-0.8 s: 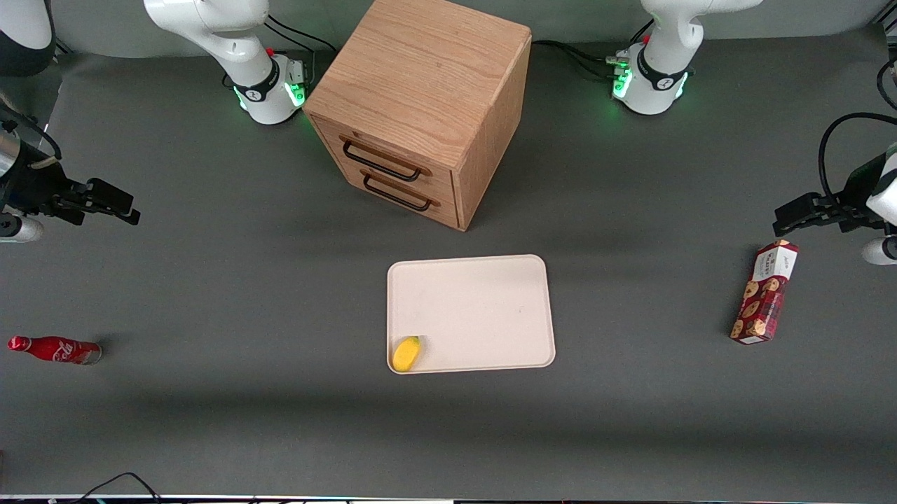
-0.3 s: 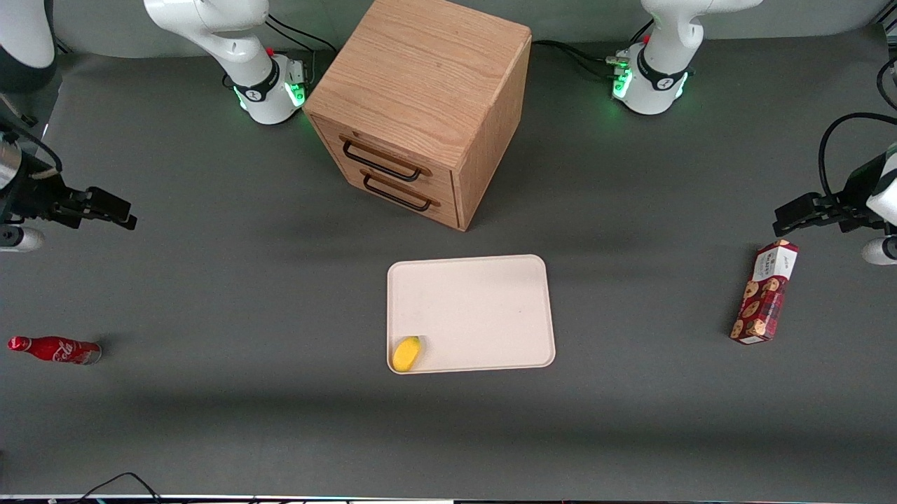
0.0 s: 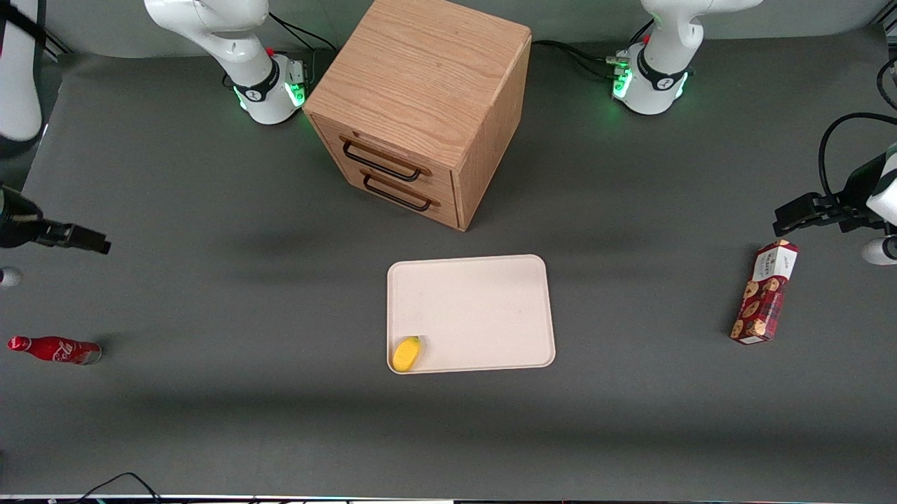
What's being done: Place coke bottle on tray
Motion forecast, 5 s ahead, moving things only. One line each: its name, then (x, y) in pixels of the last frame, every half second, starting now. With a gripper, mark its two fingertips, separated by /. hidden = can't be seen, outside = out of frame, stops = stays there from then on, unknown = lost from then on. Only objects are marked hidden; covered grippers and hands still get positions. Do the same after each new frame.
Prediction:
red coke bottle: (60, 350) (60, 350) (60, 350) (60, 350) (60, 350) (60, 350) (63, 354) (33, 345) (49, 294) (207, 248) (356, 260)
gripper: (61, 241)/(111, 248) outside/(46, 312) outside/(24, 348) (1, 341)/(38, 354) (12, 347)/(49, 358) (25, 348)/(52, 355) (34, 353)/(50, 357) outside/(20, 354) outside/(23, 283) (181, 237)/(204, 242) (339, 243)/(360, 249)

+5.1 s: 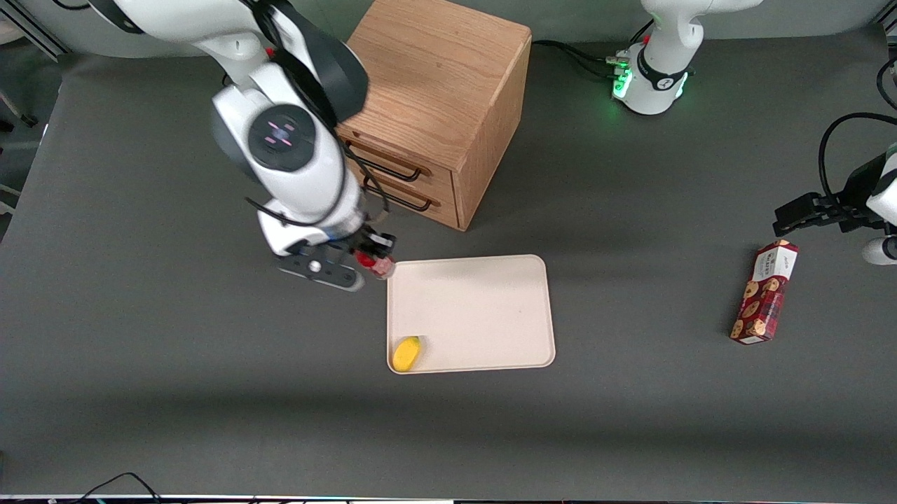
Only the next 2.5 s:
red coke bottle: (374, 262) (396, 288) (404, 294) stops
gripper: (352, 248)/(372, 254) (386, 290)/(403, 295) (391, 292)/(407, 297) (369, 286)/(411, 293) (196, 268)/(247, 269) (55, 249)/(108, 250)

